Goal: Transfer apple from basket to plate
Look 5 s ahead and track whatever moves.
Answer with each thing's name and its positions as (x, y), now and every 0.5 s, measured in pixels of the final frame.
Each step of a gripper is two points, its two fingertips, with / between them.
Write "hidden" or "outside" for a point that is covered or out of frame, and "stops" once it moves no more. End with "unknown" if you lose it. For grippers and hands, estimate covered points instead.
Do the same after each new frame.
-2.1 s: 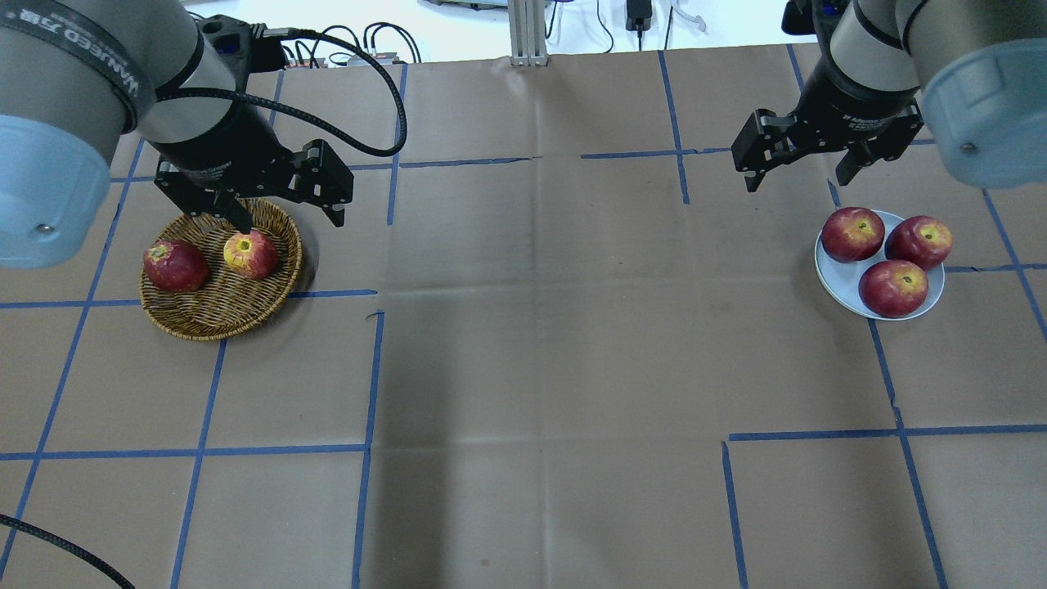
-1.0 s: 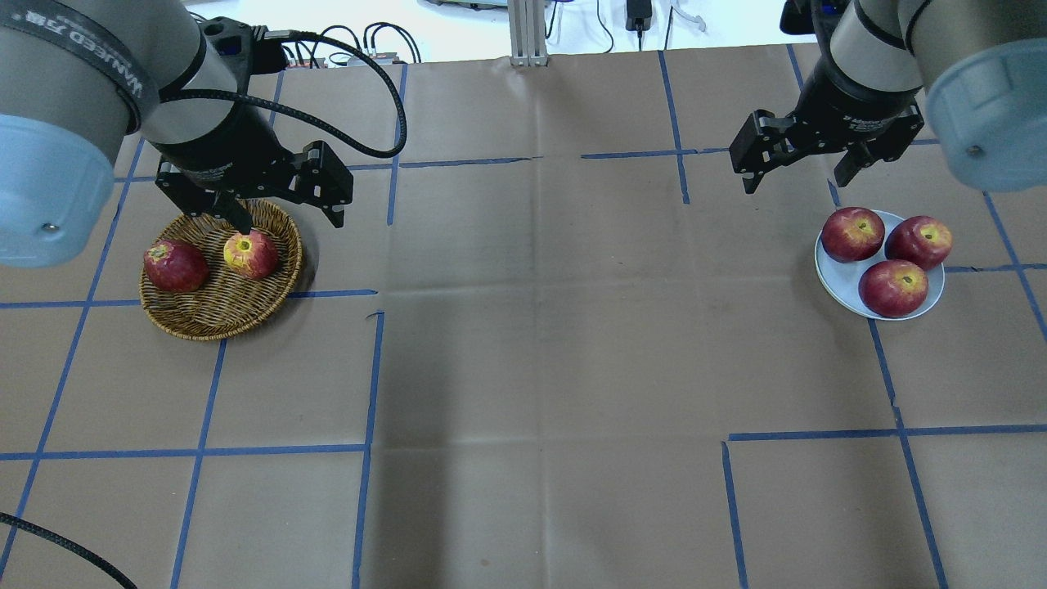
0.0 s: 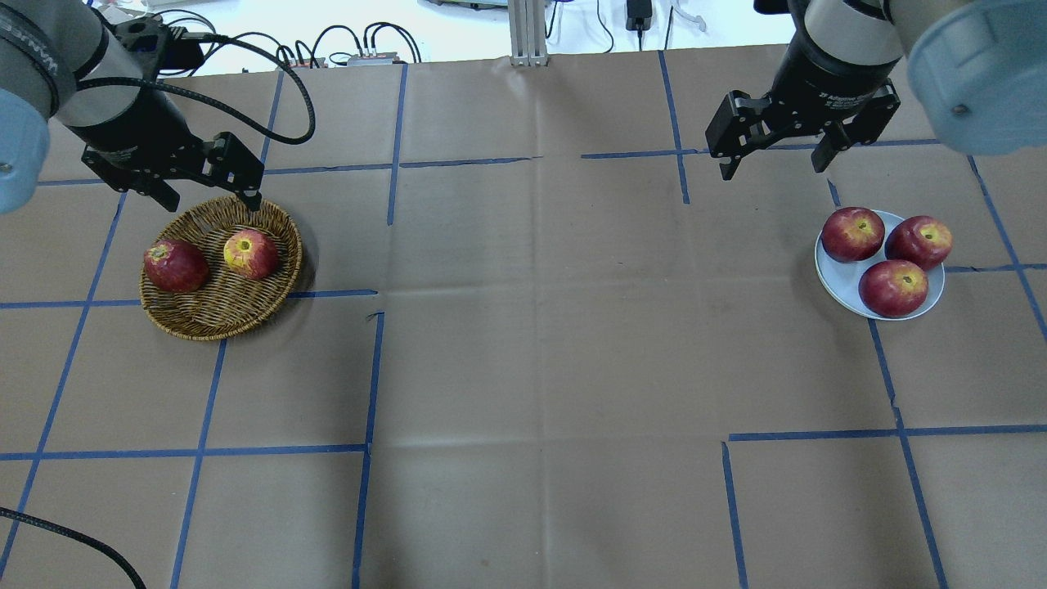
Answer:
red-yellow apple: (250, 254) (250, 254) (250, 254) (250, 254) (272, 254) (331, 254) (391, 255) (483, 265) (527, 266) (538, 270) (538, 269)
robot's left gripper: (180, 205)/(255, 204) (194, 218)/(254, 219) (209, 238)/(264, 237) (219, 250)/(272, 249) (229, 257)/(269, 256) (212, 222)/(246, 222) (331, 243)/(366, 243) (463, 264)/(497, 266) (514, 264)/(547, 268) (519, 268)/(555, 273) (506, 246)/(563, 254)

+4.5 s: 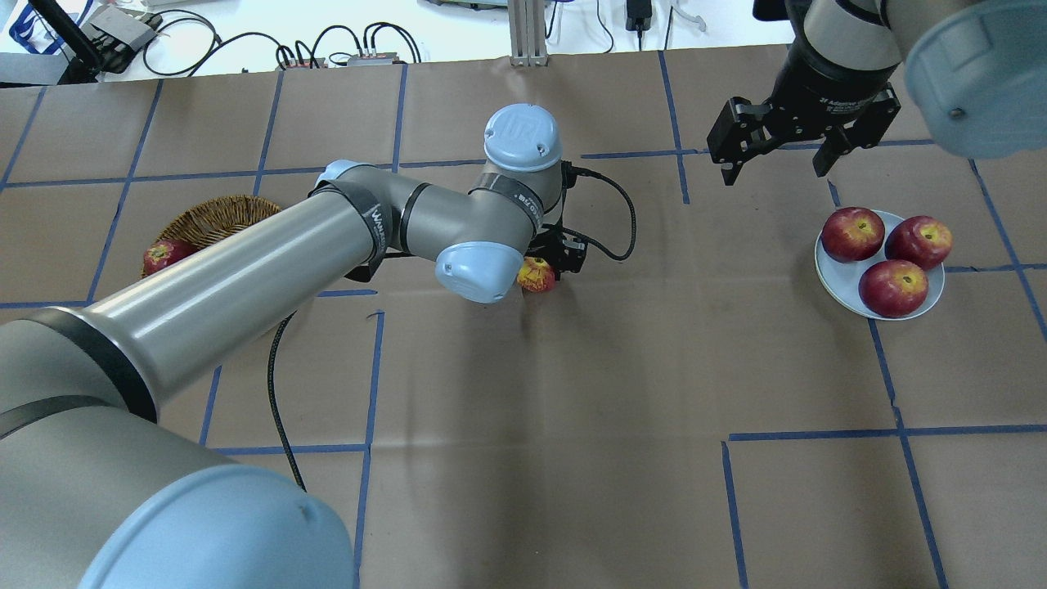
red-yellow apple: (538, 270) (538, 269) (538, 268) (538, 267) (538, 267) (538, 267) (538, 267) (538, 267) (548, 250) (624, 199) (787, 184)
robot's left gripper: (520, 268)/(555, 273) (507, 248)/(564, 255) (426, 183)/(489, 186) (282, 159)/(360, 157) (219, 197)/(307, 191) (239, 193)/(320, 188) (250, 193)/(328, 188) stops
robot's right gripper: (730, 177)/(813, 170) (729, 176)/(813, 169) (725, 174)/(808, 168) (639, 188)/(716, 182) (534, 221)/(601, 218) (502, 244)/(562, 242) (511, 260)/(567, 257) (516, 266)/(567, 263) (525, 248)/(560, 247) (609, 195)/(648, 196) (766, 182)/(808, 178)

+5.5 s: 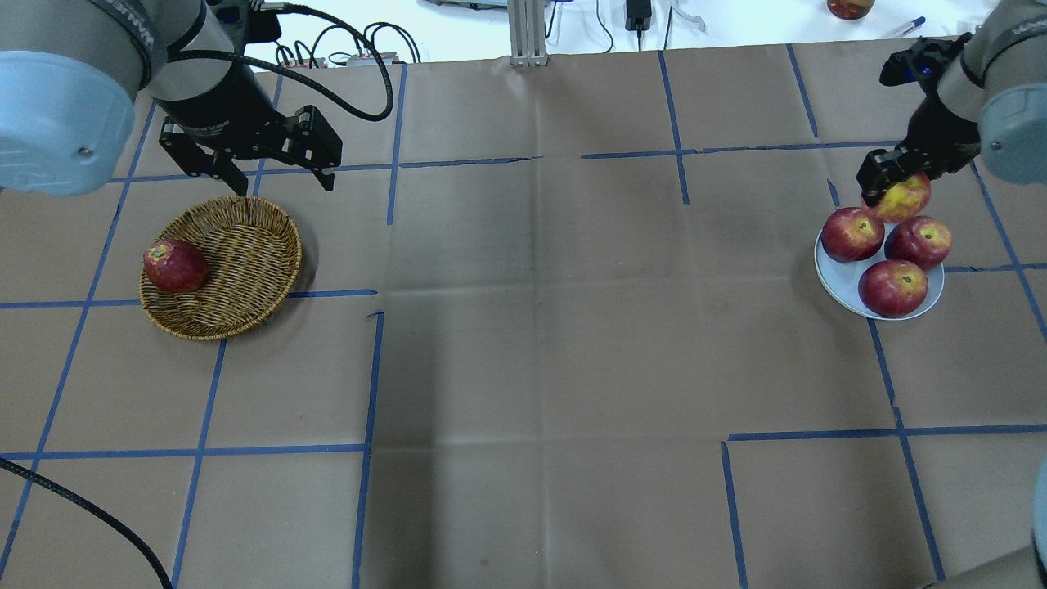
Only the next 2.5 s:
red-yellow apple: (901, 195) (913, 225) (911, 232) stops
robot's right gripper: (868, 197)/(907, 188) (888, 229)/(924, 219) (884, 235)/(919, 225) (887, 220)/(946, 203) (889, 168)/(957, 154) (809, 179)/(891, 172)

